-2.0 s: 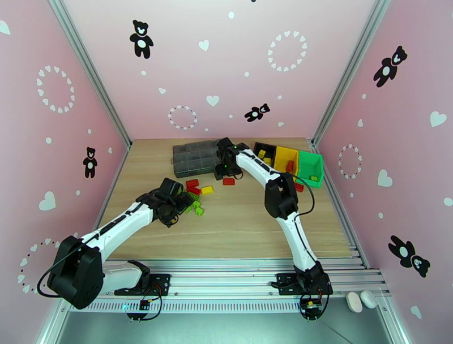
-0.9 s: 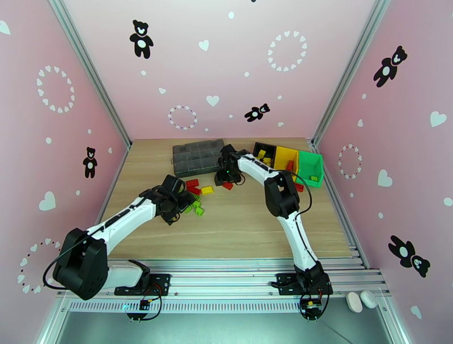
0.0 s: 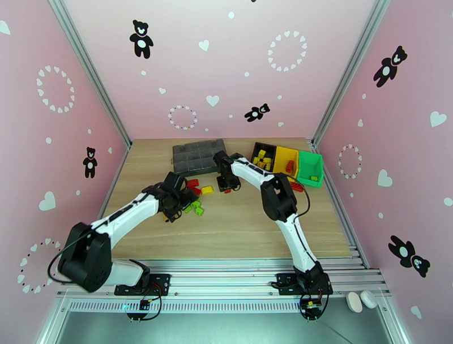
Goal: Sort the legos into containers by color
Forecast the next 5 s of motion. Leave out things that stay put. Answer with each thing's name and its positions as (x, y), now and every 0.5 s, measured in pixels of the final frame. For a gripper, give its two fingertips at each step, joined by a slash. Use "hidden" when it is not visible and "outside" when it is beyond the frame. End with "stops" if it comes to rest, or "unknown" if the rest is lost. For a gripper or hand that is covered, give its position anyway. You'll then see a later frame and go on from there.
red lego brick: (227, 189) (264, 180) (275, 174) (283, 169) (285, 167) stops
red lego brick: (297, 187) (297, 187) (297, 187) (297, 187) (297, 187) (297, 187) (297, 187) (295, 187) (289, 189) (281, 192) (280, 191)
left gripper: (182, 211)/(195, 197) (221, 183)/(235, 172) (234, 180)/(248, 169) (245, 179)/(258, 168) (244, 181)/(257, 170) (238, 184)/(252, 173) (233, 186)/(248, 176) (232, 187)/(247, 177) (229, 190)/(245, 180) stops
right gripper: (224, 190)/(231, 188) (261, 180)/(268, 180) (271, 174)/(278, 175) (279, 169)/(287, 170) (284, 171)/(293, 173) (288, 177)/(299, 180) (291, 183)/(304, 186) (290, 183)/(303, 187) (284, 186)/(297, 189) (276, 189)/(288, 192) (274, 189)/(287, 191)

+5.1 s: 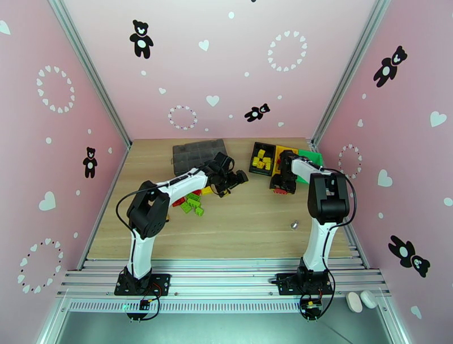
red lego brick: (280, 191) (281, 182) (283, 169) (282, 168) (282, 168) (282, 168) (282, 168) (282, 168) hidden hidden hidden
small green lego brick: (200, 211) (200, 211) (200, 211) (200, 211) (200, 211) (200, 211) (200, 211) (203, 211) (225, 200) (261, 183) (287, 173)
left gripper: (226, 190)/(242, 180) (232, 179)/(247, 168) (244, 173)/(259, 163) (232, 175)/(247, 166) (208, 189)/(222, 178) (181, 210)/(193, 197) (165, 223)/(176, 207) (163, 225)/(174, 209) (187, 209)/(199, 195) (226, 185)/(240, 174) (245, 180)/(259, 169)
right gripper: (274, 189)/(287, 191) (275, 180)/(287, 182) (278, 162)/(292, 165) (276, 160)/(290, 165) (251, 174)/(265, 176) (214, 195)/(226, 190) (196, 207)/(208, 200) (198, 211)/(207, 206) (221, 201)/(229, 197) (258, 182)/(265, 182) (283, 172)/(292, 173)

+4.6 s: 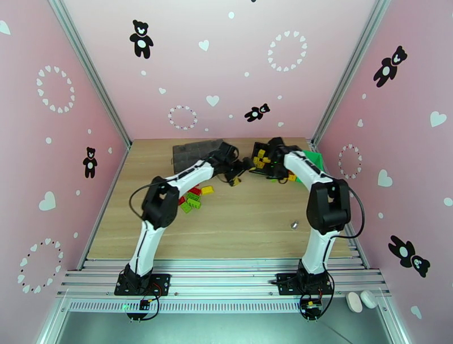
small green lego brick: (273, 179) (292, 171) (306, 165) (306, 166) (306, 166) (306, 166) (306, 166) (306, 166) (306, 166) (306, 166) hidden
left gripper: (237, 180)/(251, 168) (249, 180)/(262, 169) (254, 180)/(268, 170) (236, 185)/(250, 175) (198, 201)/(214, 192) (172, 217)/(185, 204) (162, 226)/(173, 210) (162, 227)/(174, 210) (166, 218)/(178, 203) (186, 198)/(198, 185) (230, 181)/(244, 170)
right gripper: (270, 178)/(277, 178) (287, 170)/(297, 171) (299, 163)/(312, 166) (287, 165)/(301, 167) (249, 174)/(264, 173) (208, 197)/(221, 191) (193, 206)/(203, 198) (193, 205)/(199, 200) (196, 205)/(202, 200) (219, 189)/(225, 187) (274, 174)/(282, 174)

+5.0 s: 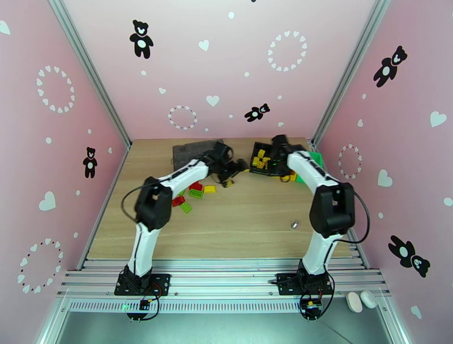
green lego brick: (185, 207) hidden hidden (185, 207) (185, 207) hidden hidden hidden hidden hidden (311, 170)
left gripper: (229, 181)/(243, 170) (243, 181)/(257, 170) (245, 180)/(259, 170) (223, 183)/(238, 174) (184, 202)/(199, 192) (163, 224)/(174, 208) (157, 236)/(167, 219) (159, 232)/(170, 215) (164, 221)/(175, 205) (214, 190)/(228, 178) (247, 180)/(261, 169)
right gripper: (273, 174)/(281, 174) (293, 169)/(302, 171) (300, 165)/(311, 168) (281, 167)/(294, 170) (228, 185)/(241, 182) (192, 204)/(204, 197) (184, 210)/(192, 203) (190, 207)/(196, 201) (200, 200)/(207, 195) (253, 177)/(260, 176) (293, 169)/(301, 171)

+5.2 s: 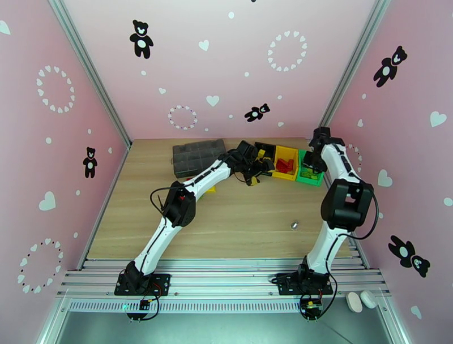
left gripper: (254, 180)/(268, 169) (247, 180)/(262, 170) (225, 179)/(240, 169) (192, 194)/(206, 183) (171, 205)/(184, 191) (165, 210)/(177, 194) (166, 211)/(178, 195) (165, 212)/(178, 196) (163, 214)/(176, 198) (164, 214)/(177, 199) (170, 213)/(183, 198)
right gripper: (307, 168)/(315, 171) (305, 165)/(317, 169) (294, 166)/(307, 170) (250, 176)/(264, 176) (209, 197)/(222, 191) (198, 202)/(209, 194) (195, 198)/(205, 190) (193, 196)/(204, 189) (192, 199)/(202, 192) (201, 206)/(209, 200) (210, 211)/(216, 206)

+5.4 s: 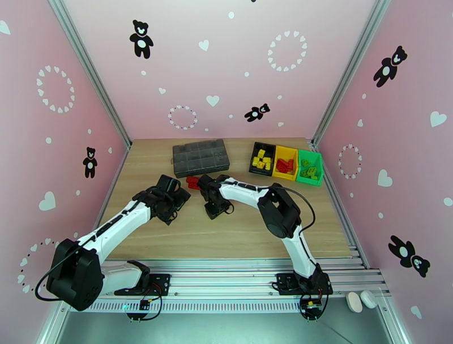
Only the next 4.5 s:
left gripper: (176, 213)/(188, 198) (200, 197)/(213, 185) (231, 185)/(245, 174) (250, 181)/(265, 171) (234, 176)/(249, 166) (198, 179)/(214, 172) (172, 188)/(187, 183) (174, 191)/(186, 189) stops
right gripper: (213, 213)/(219, 208) (240, 194)/(247, 192) (275, 178)/(283, 179) (301, 168)/(311, 171) (299, 165)/(312, 168) (283, 163)/(297, 166) (234, 180)/(248, 178) (224, 188)/(237, 185) stops

